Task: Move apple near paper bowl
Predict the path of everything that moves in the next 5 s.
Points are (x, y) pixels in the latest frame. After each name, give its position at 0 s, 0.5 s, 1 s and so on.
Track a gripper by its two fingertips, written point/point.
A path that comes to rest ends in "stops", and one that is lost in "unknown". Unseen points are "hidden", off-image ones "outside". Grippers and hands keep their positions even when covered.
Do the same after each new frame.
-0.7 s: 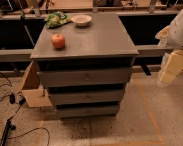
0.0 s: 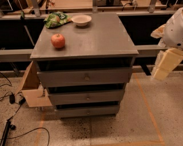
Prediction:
robot gripper: (155, 80)/(152, 35) (127, 70)/(131, 32) (99, 59)/(110, 29) (96, 58)/(108, 29) (85, 55)/(99, 28) (71, 49)/(87, 27) (63, 47)/(78, 28) (56, 47)/(70, 30) (53, 47)/(65, 31) (51, 47)/(61, 33) (51, 46)/(56, 36)

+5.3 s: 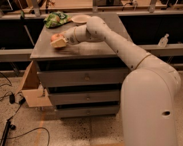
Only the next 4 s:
red apple: (58, 41) (70, 33) (82, 28) (83, 26) (83, 25) (81, 25) (79, 27) stops
robot gripper: (52, 44)/(56, 36) (64, 36)/(68, 28) (75, 29)/(79, 23) (77, 27)/(81, 22) (77, 26)/(81, 21) (75, 26)/(79, 21) (73, 28)/(77, 23) (70, 30)/(79, 20) (74, 28)/(85, 17)

